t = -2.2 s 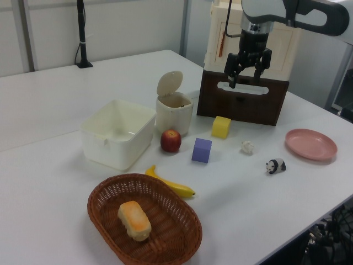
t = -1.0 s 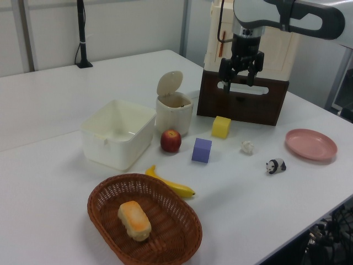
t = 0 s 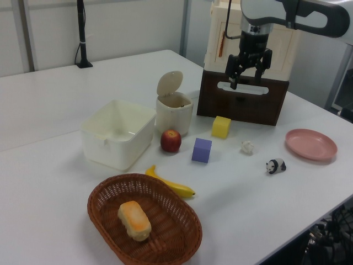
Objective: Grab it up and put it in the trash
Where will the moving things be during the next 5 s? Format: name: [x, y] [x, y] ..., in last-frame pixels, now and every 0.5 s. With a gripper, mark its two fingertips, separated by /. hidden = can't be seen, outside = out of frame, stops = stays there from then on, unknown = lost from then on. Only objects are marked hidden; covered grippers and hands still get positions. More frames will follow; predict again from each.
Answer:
gripper: [257, 82]/[235, 88] [273, 83]/[251, 87] [274, 101]/[251, 104] [267, 119]/[245, 121] [261, 131]/[239, 134] [256, 136]/[235, 139] [256, 141]/[236, 145] [257, 144]/[237, 148] [256, 147]/[237, 151] [250, 148]/[240, 149] [247, 148]/[242, 149]

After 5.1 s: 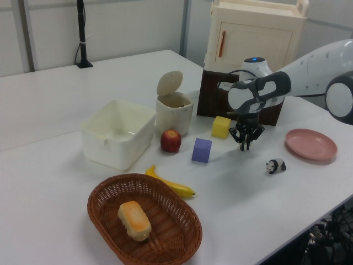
crumpled white paper ball: [245, 145] [244, 144] [236, 123] [218, 102] [197, 94] [182, 95] [178, 100] hidden hidden hidden hidden
gripper: [247, 148]/[243, 149] [246, 148]/[243, 148] [238, 126]/[235, 126] [221, 102]/[218, 102] [195, 95]/[193, 95] [184, 93]/[181, 93] [181, 99]/[177, 99] [190, 95]/[171, 99] [192, 92]/[173, 95] [212, 82]/[191, 86] [233, 84]/[210, 89]

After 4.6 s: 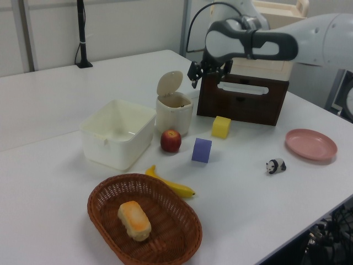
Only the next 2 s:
gripper: [217, 83]/[196, 87] [237, 86]/[214, 91] [242, 90]/[219, 93] [251, 88]/[227, 89] unknown

